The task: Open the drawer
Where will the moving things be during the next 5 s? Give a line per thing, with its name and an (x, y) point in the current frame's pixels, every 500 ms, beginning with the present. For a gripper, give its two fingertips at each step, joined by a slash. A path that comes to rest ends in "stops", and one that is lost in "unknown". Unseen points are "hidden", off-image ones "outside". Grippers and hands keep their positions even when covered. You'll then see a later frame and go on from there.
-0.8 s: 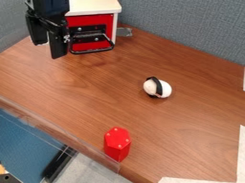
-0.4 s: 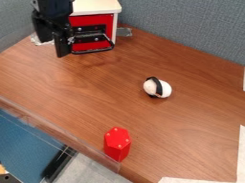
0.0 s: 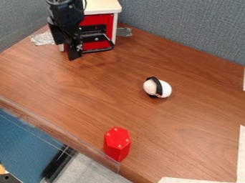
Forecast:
red drawer with black handle: (88, 33) (88, 33) (88, 33) (88, 33) (89, 35) (90, 37) (91, 42) (92, 46) (94, 50) (95, 52) (96, 53)
orange toy food: hidden hidden hidden hidden hidden hidden (76, 23) (78, 30) (79, 36) (81, 39) (81, 39)
blue cloth: hidden hidden hidden hidden hidden hidden hidden (89, 26) (91, 31) (93, 34) (93, 34)
black robot gripper: (75, 58)/(60, 43) (90, 60)/(79, 46) (101, 58)/(91, 44) (104, 57)/(96, 47) (103, 59)/(98, 51) (103, 63)/(100, 56) (105, 72)/(102, 65) (106, 81)/(103, 74) (109, 89)/(106, 81) (114, 93)/(111, 85) (116, 88)/(108, 76)

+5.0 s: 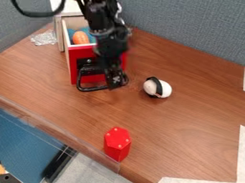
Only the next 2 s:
black robot gripper: (116, 88)/(108, 76) (93, 67)/(86, 55) (75, 50)/(70, 38) (66, 40)/(62, 28) (56, 29)/(54, 18)

